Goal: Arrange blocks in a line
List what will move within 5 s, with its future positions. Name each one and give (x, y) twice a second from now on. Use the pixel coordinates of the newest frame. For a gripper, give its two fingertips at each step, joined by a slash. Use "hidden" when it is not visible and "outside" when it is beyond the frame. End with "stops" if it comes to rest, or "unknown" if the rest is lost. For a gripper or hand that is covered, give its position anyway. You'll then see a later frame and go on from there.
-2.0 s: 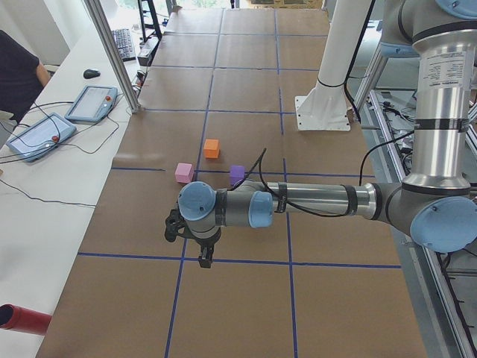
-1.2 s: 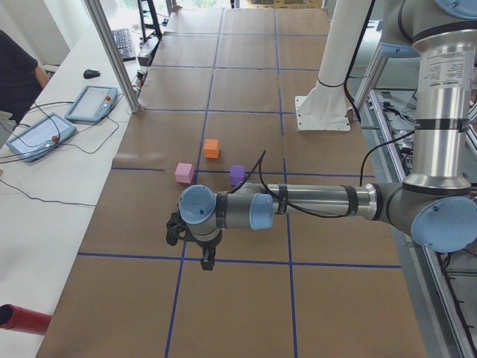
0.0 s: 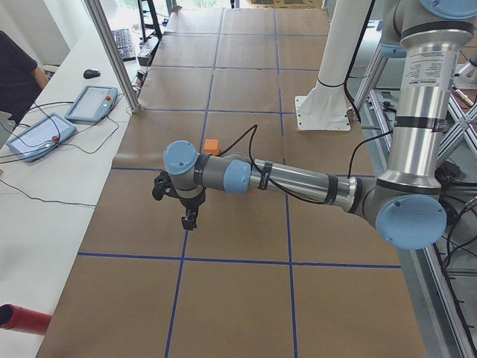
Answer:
orange block: (212, 148) (212, 148) (212, 148) (212, 148) (212, 148) (212, 148) (212, 148) (212, 148) (210, 147) (207, 144) (204, 141)
black robot gripper: (189, 230)/(191, 222) (187, 189)/(190, 183) (194, 158)/(196, 152) (204, 148)/(206, 141) (206, 147)/(207, 140) (209, 149)/(210, 142) (212, 153)/(213, 145) (211, 155)/(212, 147) (209, 153)/(210, 146) (206, 150)/(207, 143) (203, 147)/(204, 140)

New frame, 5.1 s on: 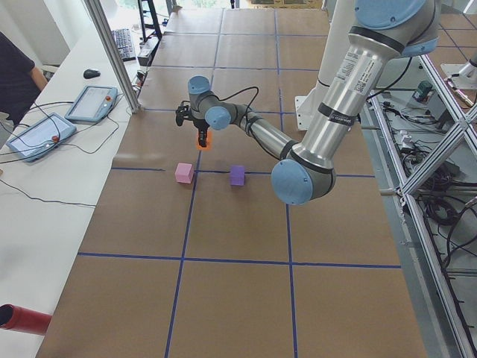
orange block: (203, 141) (204, 154) (205, 165) (206, 172) (206, 173) (206, 173) (206, 174) stops
black robot gripper: (203, 147)/(203, 139) (203, 160)/(203, 152) (203, 171)/(204, 163) (203, 178)/(205, 169) (203, 179)/(204, 170) (202, 179)/(204, 170) (203, 180)/(204, 171) (204, 181)/(206, 172) (206, 181)/(207, 172) (205, 182)/(207, 172) (201, 183)/(203, 173)

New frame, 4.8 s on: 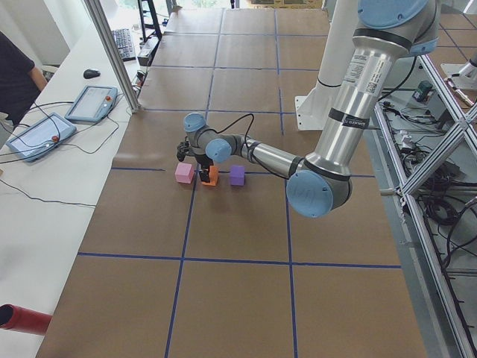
black robot gripper: (205, 182)/(206, 172) (196, 184)/(198, 174) (188, 185)/(190, 176) (179, 190)/(182, 181) (178, 223)/(180, 214) (176, 256)/(178, 247) (181, 265)/(183, 256) (187, 266)/(189, 256) (189, 266)/(190, 256) (190, 268)/(192, 259) (191, 271)/(193, 261)

